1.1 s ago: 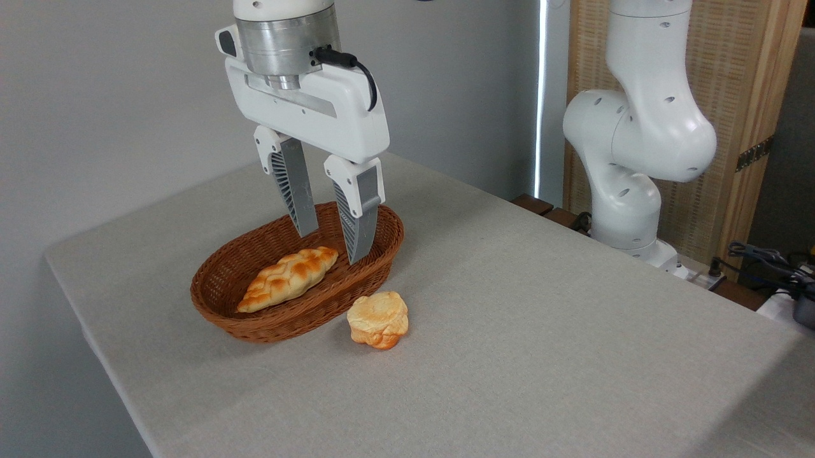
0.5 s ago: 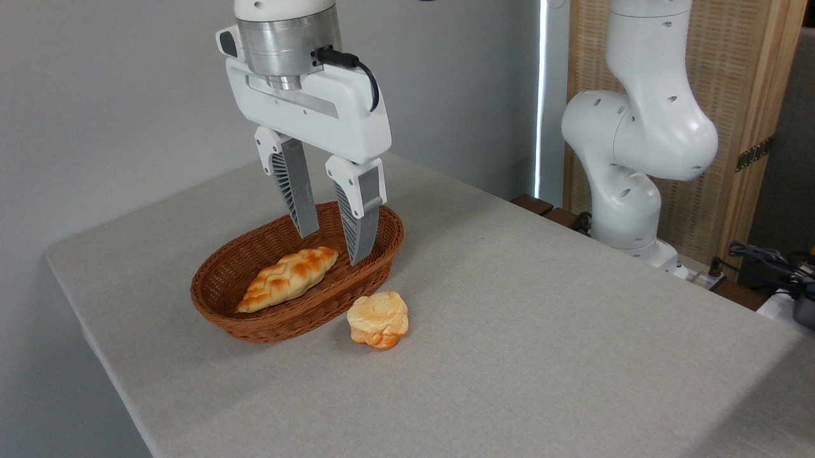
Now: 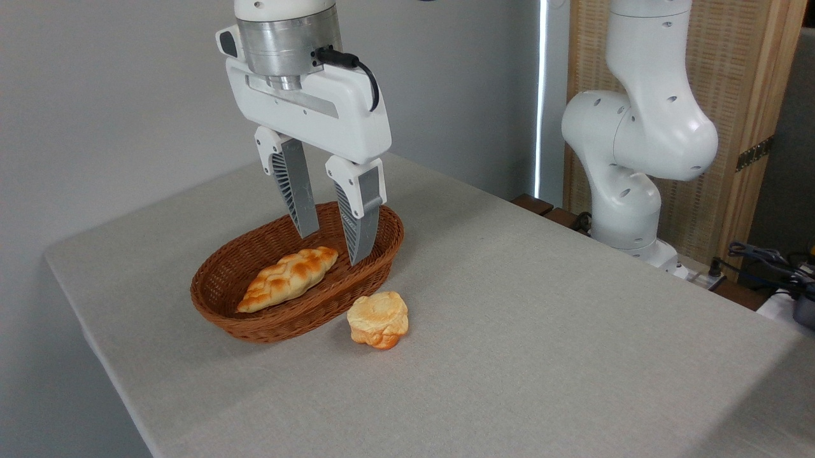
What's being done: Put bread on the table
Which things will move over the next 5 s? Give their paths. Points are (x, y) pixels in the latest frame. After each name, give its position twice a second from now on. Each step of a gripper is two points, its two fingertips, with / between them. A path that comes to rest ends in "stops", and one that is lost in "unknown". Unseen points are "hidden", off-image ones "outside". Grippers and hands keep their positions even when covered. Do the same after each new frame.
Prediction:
long braided bread loaf: (288, 279) (288, 279) (288, 279) (288, 279) (285, 276) (280, 271) (277, 267) (277, 268) (271, 262) (288, 261) (336, 298)
robot gripper: (306, 237)/(354, 263) (302, 230)/(346, 258) (296, 238)/(332, 264) (286, 255)/(317, 277) (277, 266)/(306, 287) (273, 267)/(303, 289) (273, 268)/(300, 288) (276, 268)/(289, 278) (267, 259)/(284, 272) (281, 257)/(302, 272) (330, 296)/(352, 313)

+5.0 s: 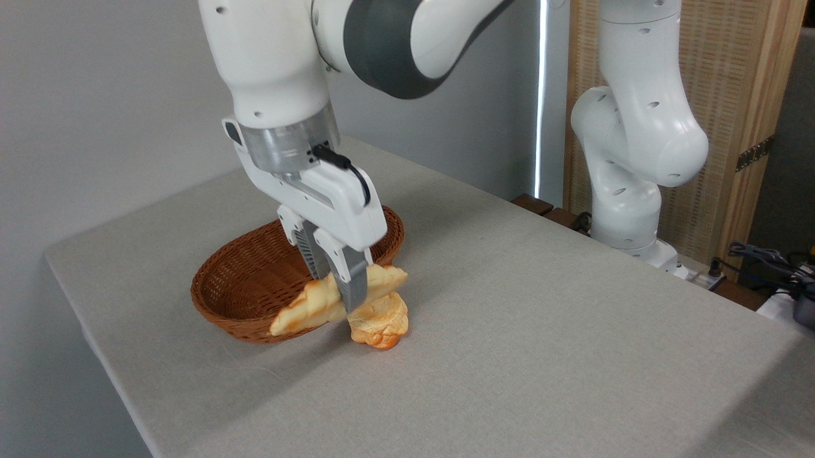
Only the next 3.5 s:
long braided bread loaf: (336, 298) (362, 349) (382, 389) stops
robot gripper: (330, 296)/(352, 313) (331, 296)/(366, 324) (324, 287)/(368, 323) (285, 248)/(329, 282) (271, 241)/(319, 272) stops

